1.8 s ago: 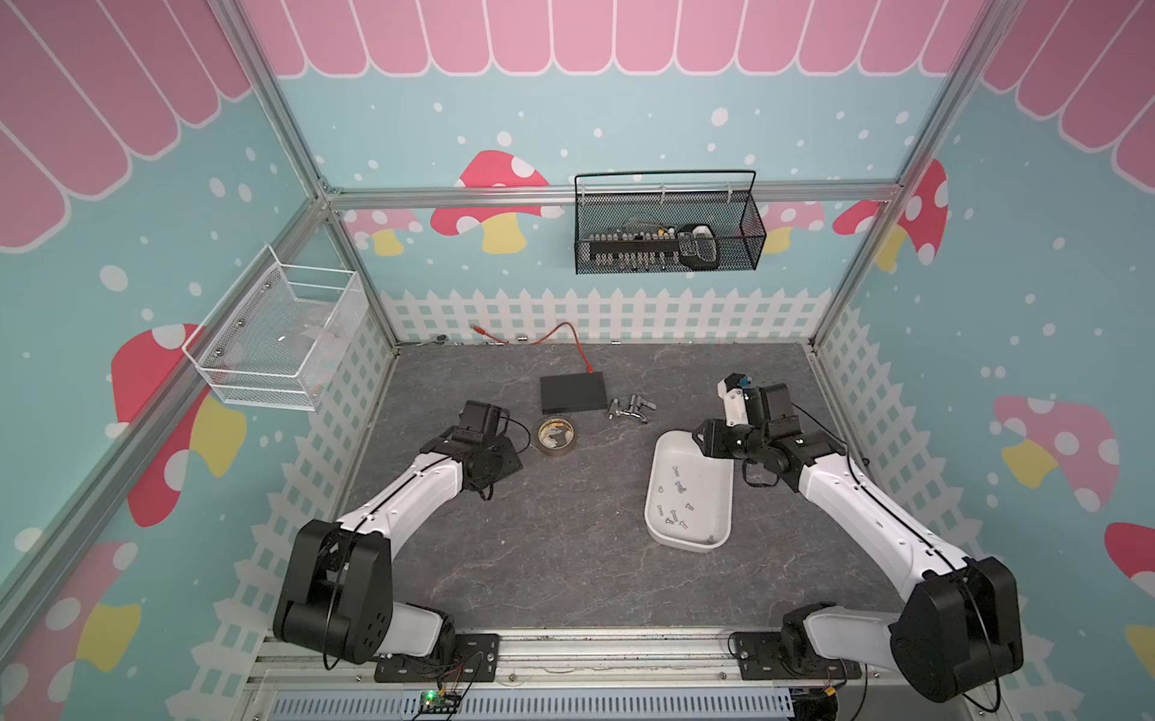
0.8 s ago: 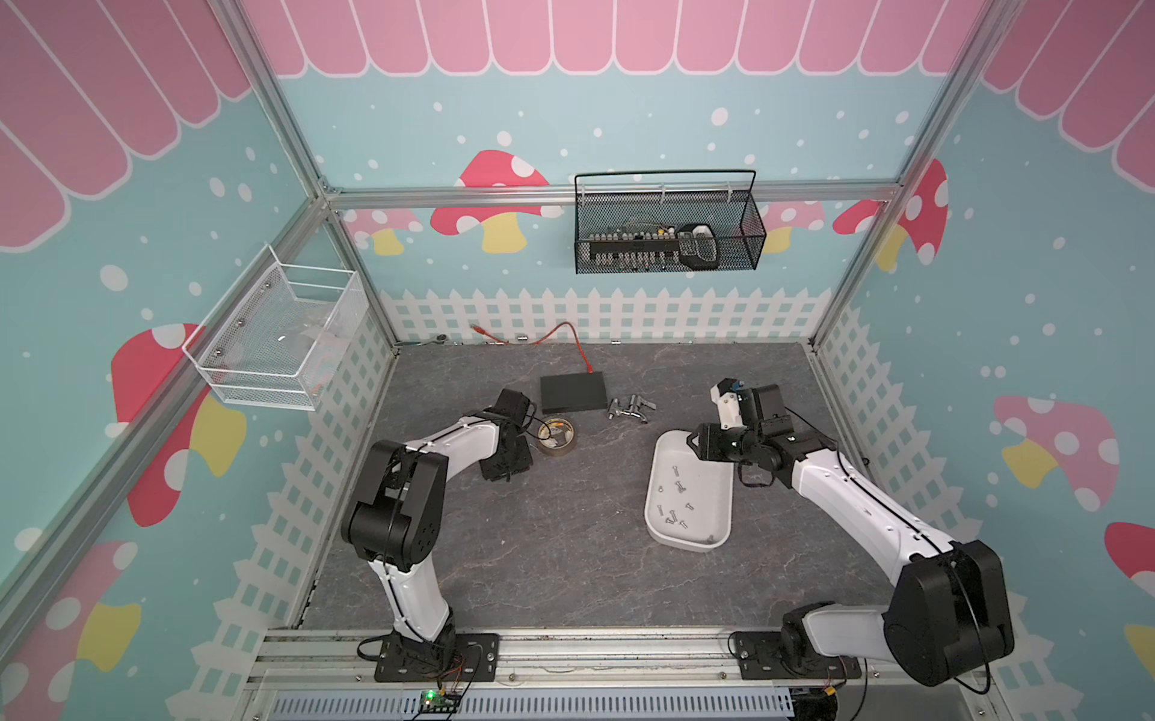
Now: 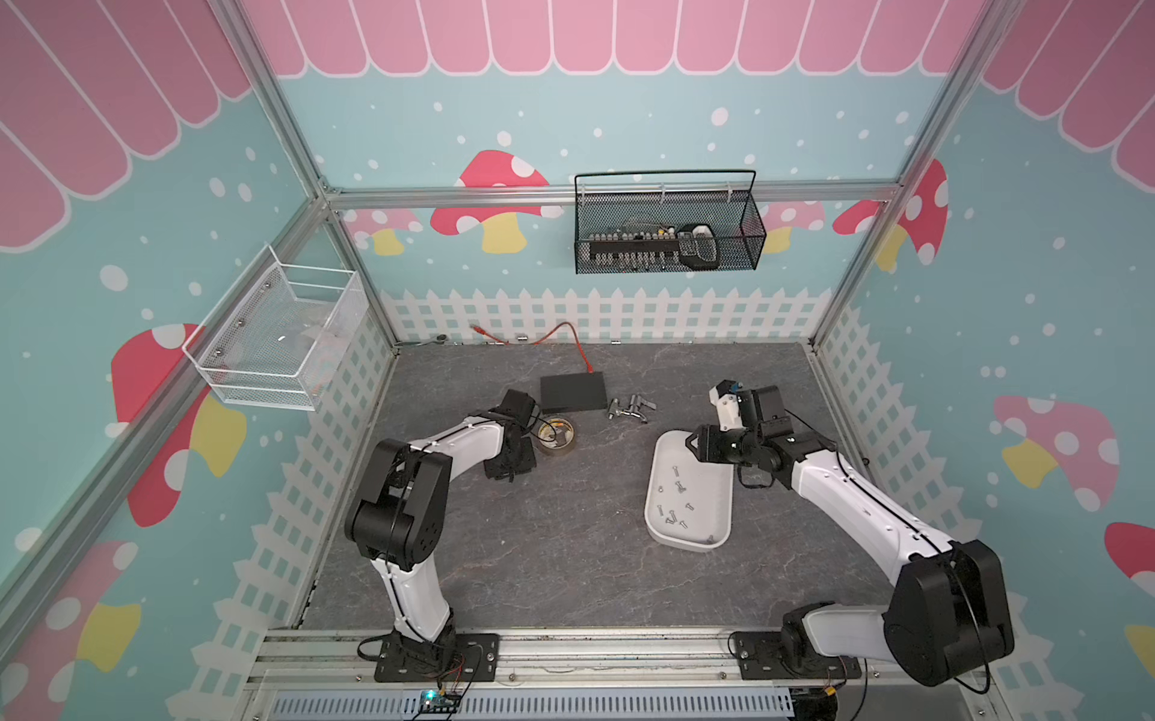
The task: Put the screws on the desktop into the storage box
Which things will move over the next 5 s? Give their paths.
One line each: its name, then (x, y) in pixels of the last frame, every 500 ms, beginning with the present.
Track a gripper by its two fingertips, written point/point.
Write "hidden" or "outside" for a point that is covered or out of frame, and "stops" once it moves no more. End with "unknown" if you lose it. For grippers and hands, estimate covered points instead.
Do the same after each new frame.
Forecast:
left gripper: (509, 481)/(514, 479) (507, 481)/(512, 479) (506, 481)/(511, 481) (505, 482)/(509, 482) (504, 484)/(510, 484) (508, 486)/(514, 486) (484, 493)/(491, 491) (480, 504)/(488, 502) (484, 509)/(492, 508) (496, 515)/(505, 515) (501, 516)/(509, 515)

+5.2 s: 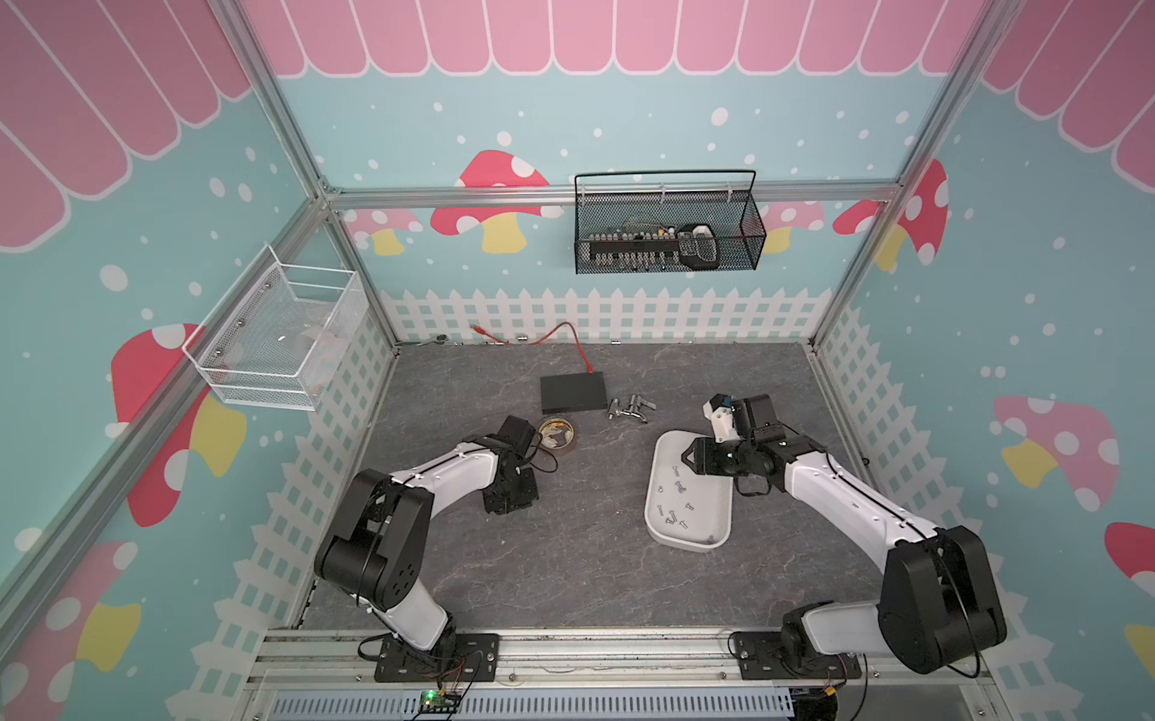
left gripper: (502, 516)/(509, 514) (505, 514)/(509, 514) (508, 515)/(512, 515) (576, 514)/(580, 513) (667, 512)/(672, 510) (594, 490)/(602, 487) (509, 467)/(520, 463) (514, 457)/(526, 453) (526, 449)/(539, 444) stops
right gripper: (680, 454)/(686, 461) (680, 454)/(686, 461) (680, 454)/(686, 461) (683, 452)/(689, 460) (687, 449)/(693, 458) (653, 456)/(659, 465) (616, 464)/(623, 474) (619, 471)/(627, 480) (626, 477)/(633, 486) stops

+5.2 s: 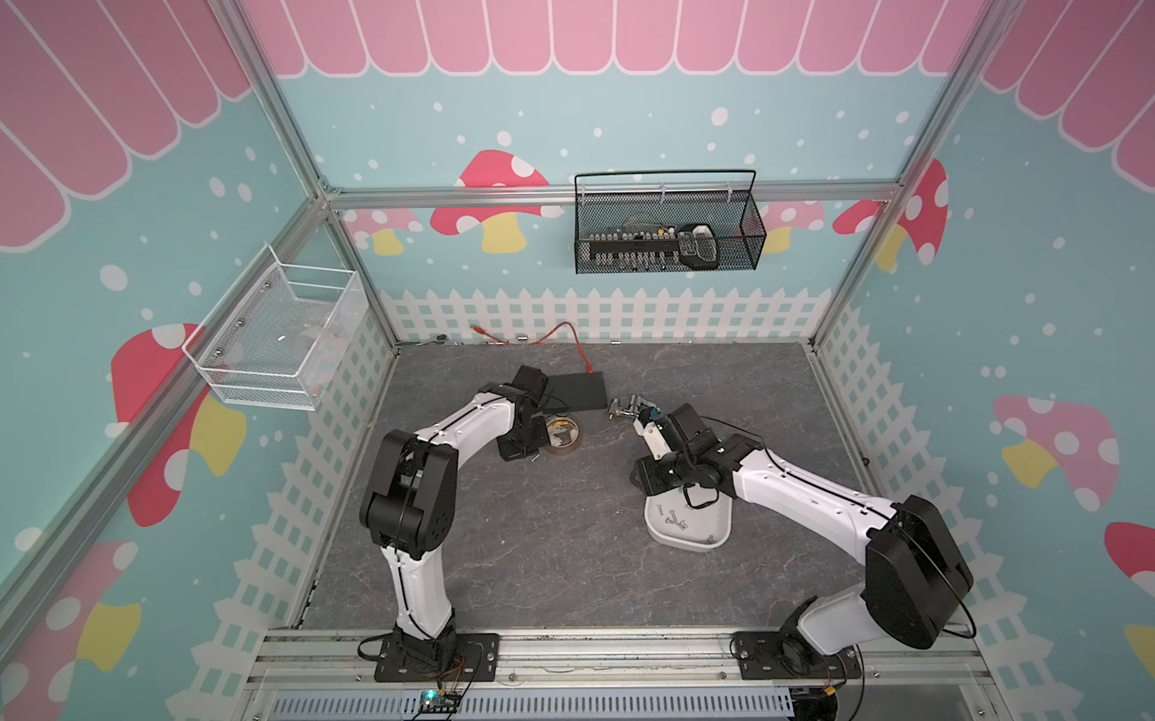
small silver screw: (534, 456) (534, 456) (534, 456) (534, 456) (534, 456) (534, 456) hidden hidden hidden hidden (700, 528)
left gripper: (523, 458)/(536, 452) (521, 456)/(538, 452) (519, 453)/(539, 452) (518, 452)/(541, 452) (518, 454)/(541, 454) (512, 457)/(537, 457) (516, 461)/(536, 461) (522, 463)/(535, 463) (525, 465)/(533, 465) (602, 490)/(606, 487) (673, 506)/(681, 497)
right gripper: (630, 476)/(637, 485) (631, 476)/(639, 485) (633, 476)/(640, 485) (636, 479)/(643, 488) (637, 481)/(644, 490) (637, 481)/(644, 490) (637, 482)/(644, 491) (639, 483)/(646, 492) (649, 471)/(657, 480) (683, 444)/(689, 453) (711, 430)/(716, 440)

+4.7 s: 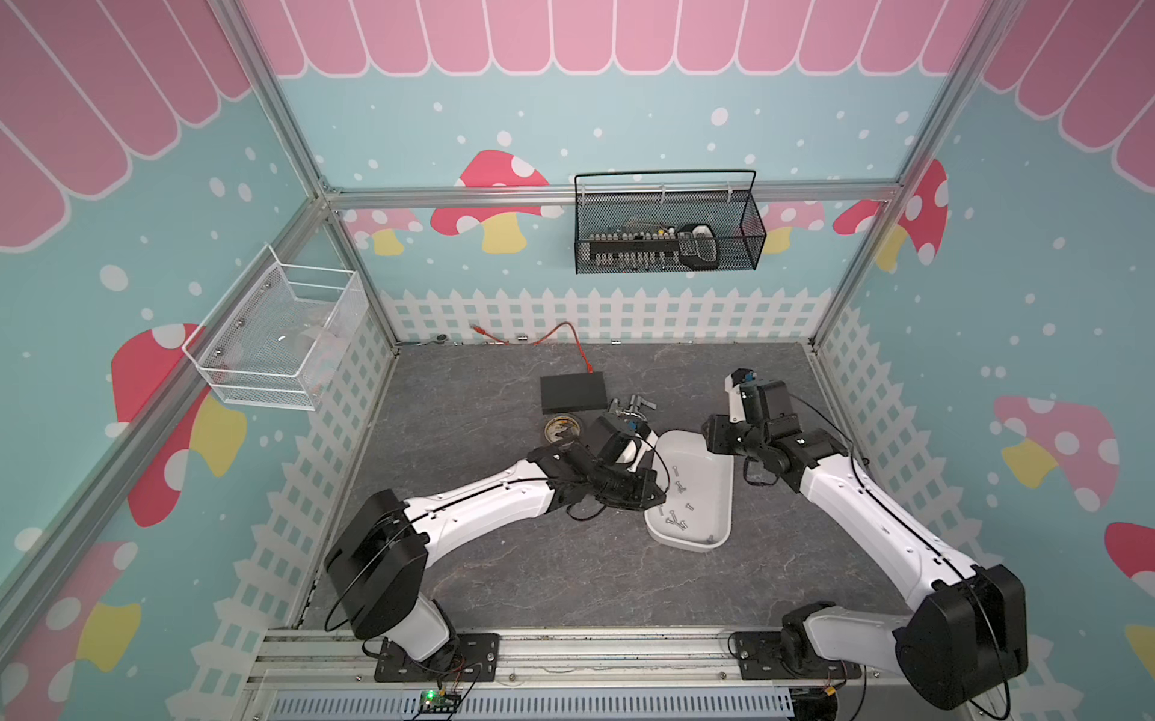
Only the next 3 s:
left gripper: (652, 505)/(655, 501) (688, 507)/(698, 494) (480, 461)/(501, 445) (426, 452)/(458, 445) (442, 425)/(481, 421) stops
right gripper: (702, 431)/(707, 440) (716, 429)/(722, 440) (754, 454)/(778, 455) (774, 458)/(805, 458) (758, 429)/(796, 429) (749, 425)/(788, 425) (747, 425)/(787, 425)

